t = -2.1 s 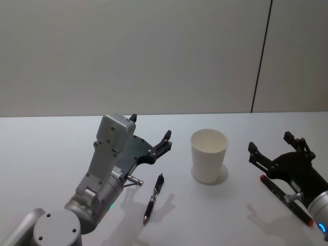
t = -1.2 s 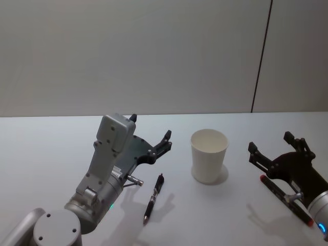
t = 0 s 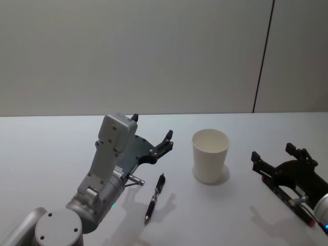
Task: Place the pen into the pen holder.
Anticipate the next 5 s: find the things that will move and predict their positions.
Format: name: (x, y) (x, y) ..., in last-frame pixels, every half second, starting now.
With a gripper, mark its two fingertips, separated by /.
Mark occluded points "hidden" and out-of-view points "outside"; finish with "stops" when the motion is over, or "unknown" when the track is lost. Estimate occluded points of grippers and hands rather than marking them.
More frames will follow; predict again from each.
black marker with red ends: (287, 201) (287, 201) (287, 201) (287, 201) (287, 201) (287, 201) (287, 201) (287, 201) (288, 200) (288, 198) (287, 181)
right gripper: (255, 153)/(289, 145) (263, 156)/(296, 150) (262, 160)/(294, 155) (259, 168)/(290, 163) (260, 173)/(290, 168) (262, 179)/(291, 173) (263, 184)/(291, 178) (267, 188)/(286, 182) (273, 190)/(281, 185) (273, 187)/(280, 182) (272, 170)/(281, 165)

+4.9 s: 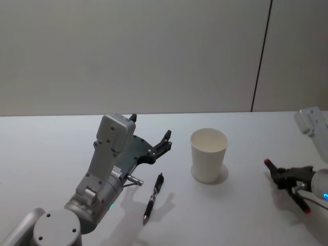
black marker with red ends: (288, 186) (286, 163) (282, 141) (270, 119) (248, 101) (231, 102) (217, 104) (211, 106) (209, 105) (208, 108) (207, 139)
right gripper: (273, 175)/(281, 170) (272, 151)/(280, 146) (268, 128)/(277, 122) (257, 108)/(267, 102) (235, 92)/(245, 84) (218, 92)/(228, 84) (206, 95)/(215, 87) (200, 97)/(209, 89) (198, 96)/(207, 88) (197, 99)/(205, 91) (194, 103)/(205, 93)

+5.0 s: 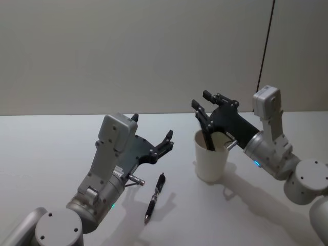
black marker with red ends: (207, 139) (208, 147) (209, 153) stops
left gripper: (136, 115)/(171, 132) (136, 115)/(170, 132) (135, 115)/(170, 132) (134, 115)/(169, 132) (134, 115)/(169, 132) (134, 115)/(169, 132) (134, 116)/(169, 132) (135, 118)/(169, 135) (135, 121)/(169, 137) (133, 129)/(166, 144) (128, 146)/(161, 159)
right gripper: (194, 103)/(205, 93) (190, 105)/(209, 90) (189, 107)/(215, 86) (198, 101)/(228, 81) (216, 103)/(250, 84) (233, 115)/(272, 99) (244, 127)/(286, 113) (249, 130)/(291, 117) (253, 134)/(296, 122) (255, 136)/(298, 125) (254, 136)/(297, 125)

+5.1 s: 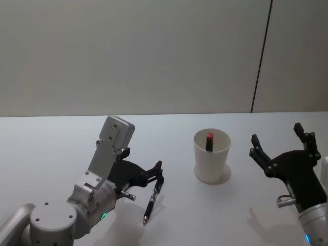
left gripper: (128, 149)/(160, 162) (126, 155)/(158, 168) (125, 155)/(157, 168) (128, 159)/(160, 172) (132, 166)/(164, 179) (135, 173)/(167, 186) (135, 179)/(166, 192) (134, 186)/(165, 198) (137, 190)/(163, 200) (142, 193)/(160, 200) (145, 195)/(158, 199)

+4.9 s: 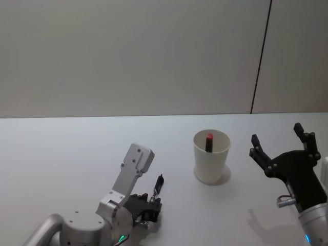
black ballpoint pen: (154, 199) (151, 198) (151, 191) (151, 176) (147, 152) (147, 129) (147, 107) (163, 108) (180, 109) (191, 115) (197, 126)
left gripper: (146, 195)/(158, 199) (145, 194)/(154, 198) (147, 188)/(154, 191) (147, 174)/(154, 176) (141, 152)/(149, 155) (140, 130)/(148, 133) (139, 109)/(148, 111) (154, 110)/(163, 116) (169, 112)/(178, 121) (178, 119)/(187, 129) (183, 128)/(192, 139)

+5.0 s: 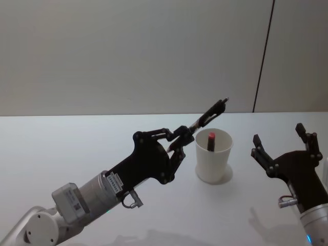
right gripper: (256, 136)/(299, 125) (252, 136)/(295, 124) (242, 138)/(283, 122) (231, 140)/(268, 119) (220, 148)/(253, 121) (215, 153)/(242, 122) (211, 144)/(236, 116) (207, 134)/(230, 109) (202, 125)/(224, 103) (199, 123)/(216, 105) (196, 121)/(208, 108)

